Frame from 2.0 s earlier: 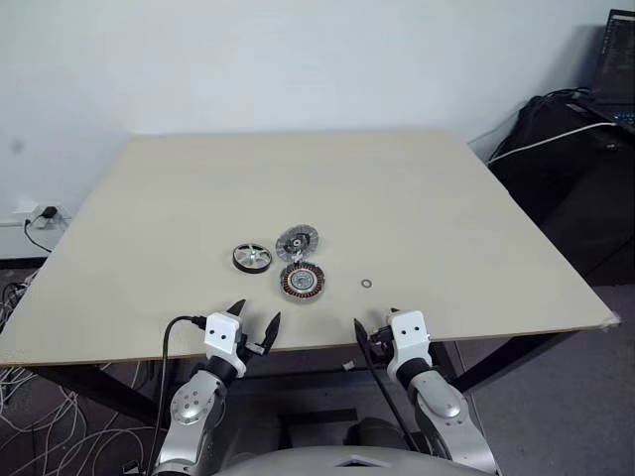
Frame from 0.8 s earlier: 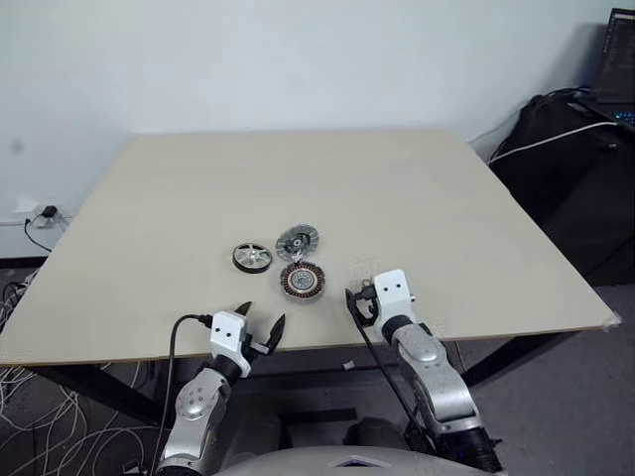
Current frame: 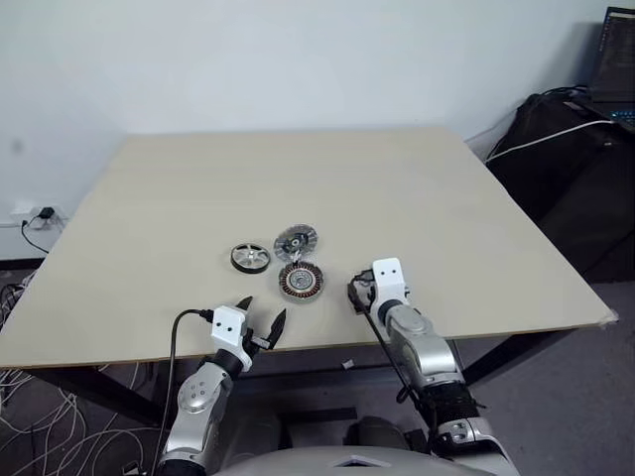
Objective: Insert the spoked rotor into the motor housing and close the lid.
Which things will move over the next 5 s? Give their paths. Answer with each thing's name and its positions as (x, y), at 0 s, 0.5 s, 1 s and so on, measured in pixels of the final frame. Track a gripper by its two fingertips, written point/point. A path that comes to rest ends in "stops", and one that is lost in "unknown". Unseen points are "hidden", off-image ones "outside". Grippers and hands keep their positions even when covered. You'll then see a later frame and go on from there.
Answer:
right gripper: (356, 284)/(371, 282) (354, 281)/(362, 280) (350, 279)/(355, 278) (325, 273)/(330, 272) (301, 275)/(306, 273) (292, 276)/(297, 274) stops

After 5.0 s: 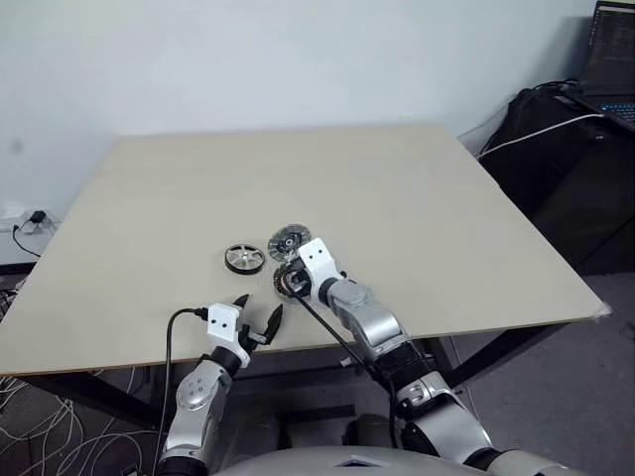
right gripper: (293, 277)/(299, 275) (290, 277)/(296, 275) (289, 275)/(295, 273) (289, 263)/(295, 261) (289, 278)/(295, 276) (292, 277)/(298, 275) (291, 274)/(297, 272) (291, 279)/(297, 277) (292, 269)/(298, 267) (298, 279)/(304, 277) (303, 274)/(309, 272)

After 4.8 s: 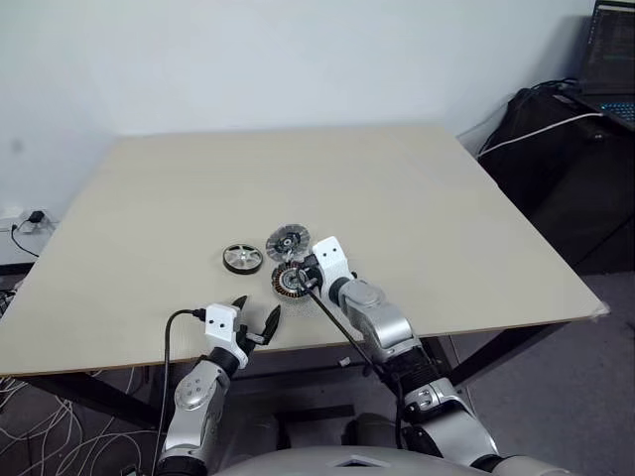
spoked rotor: (243, 259) (245, 259) (243, 259) (245, 257) (244, 257) (244, 257) (244, 257) (245, 256) (246, 255) (238, 251) (247, 230)
left gripper: (247, 296)/(281, 304) (246, 296)/(280, 304) (247, 297)/(280, 305) (223, 286)/(253, 284) (209, 264)/(235, 252) (219, 265)/(234, 251) (229, 264)/(240, 248) (234, 265)/(242, 250) (235, 267)/(239, 258) (228, 265)/(230, 260) (235, 249)/(237, 244)
right gripper: (304, 272)/(310, 270) (303, 279)/(309, 277) (313, 274)/(318, 272) (311, 275)/(317, 273) (308, 283)/(314, 281) (316, 284)/(322, 282) (319, 285)/(325, 283) stops

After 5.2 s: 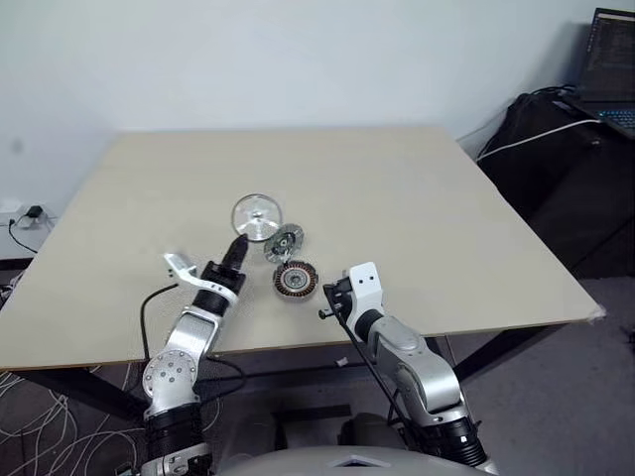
spoked rotor: (257, 217) (313, 249) (296, 271) (296, 274) (296, 277) stops
left gripper: (243, 239)/(245, 234) (295, 266)/(298, 261) (280, 287)/(282, 282) (280, 284)/(281, 277) (280, 280)/(281, 273) (267, 278)/(274, 267) (241, 279)/(257, 274) (266, 298)/(271, 296) (276, 297)/(281, 296) (279, 302)/(284, 301) (278, 304)/(283, 303)
right gripper: (324, 287)/(330, 285) (325, 288)/(331, 286) (325, 288)/(331, 286) (325, 288)/(331, 286) (325, 288)/(331, 286) (321, 284)/(327, 282) (301, 268)/(307, 266) (287, 271)/(292, 269) (296, 280)/(301, 276) (302, 296)/(307, 281) (304, 299)/(308, 269)

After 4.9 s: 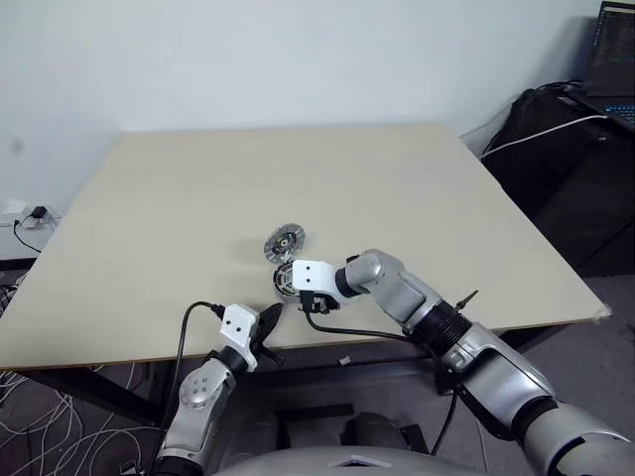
spoked rotor: (295, 279) (295, 279) (296, 278) (298, 278) (304, 278) (313, 278) (315, 281) (311, 293) stops
motor housing with copper coils: (295, 282) (295, 282) (296, 281) (298, 281) (304, 282) (312, 284) (315, 287) (310, 297) stops
round gray motor lid: (284, 243) (284, 243) (289, 243) (295, 243) (313, 245) (336, 249) (349, 255) hidden (329, 270) stops
left gripper: (278, 304)/(283, 303) (278, 303)/(283, 302) (278, 303)/(283, 302) (278, 302)/(283, 301) (279, 303)/(284, 302) (281, 303)/(286, 302) (281, 304)/(286, 303) (280, 304)/(285, 303) (281, 304)/(286, 303) (291, 295)/(296, 294) (295, 295)/(299, 294)
right gripper: (305, 298)/(309, 270) (303, 299)/(308, 265) (302, 299)/(307, 263) (302, 298)/(307, 261) (303, 297)/(314, 263) (304, 295)/(323, 267) (299, 296)/(322, 272) (283, 300)/(300, 284) (300, 319)/(312, 290) (318, 326)/(324, 291) (317, 324)/(322, 286)

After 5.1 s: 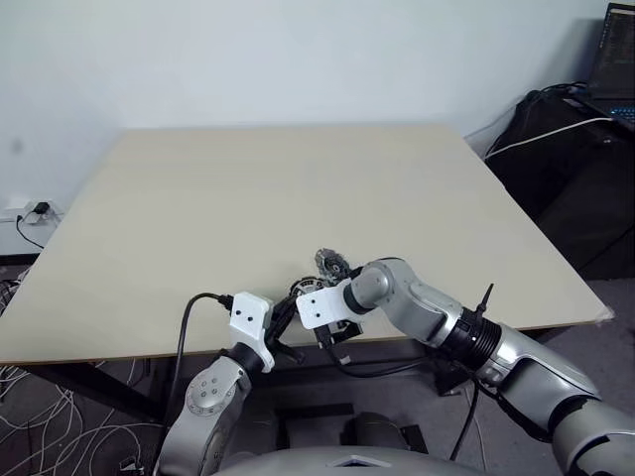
spoked rotor: (312, 296) (312, 296) (317, 297) (319, 296) (320, 295) (325, 293) (334, 293) (321, 292) (313, 292) stops
motor housing with copper coils: (312, 298) (312, 298) (317, 300) (319, 299) (320, 298) (325, 296) (334, 298) (321, 298) (313, 295) stops
round gray motor lid: (334, 269) (335, 269) (338, 268) (338, 266) (338, 263) (347, 261) (369, 268) (356, 272) (346, 267) hidden hidden
left gripper: (295, 296)/(300, 295) (286, 301)/(291, 300) (285, 301)/(290, 301) (282, 308)/(287, 308) (280, 314)/(285, 314) (279, 320)/(284, 320) stops
right gripper: (316, 323)/(321, 285) (313, 320)/(317, 281) (319, 318)/(324, 280) (319, 317)/(325, 279) (320, 315)/(327, 278) (323, 313)/(331, 276) (327, 313)/(342, 277) (314, 313)/(322, 276) (283, 307)/(287, 281) (264, 298)/(273, 287) (303, 294)/(320, 278)

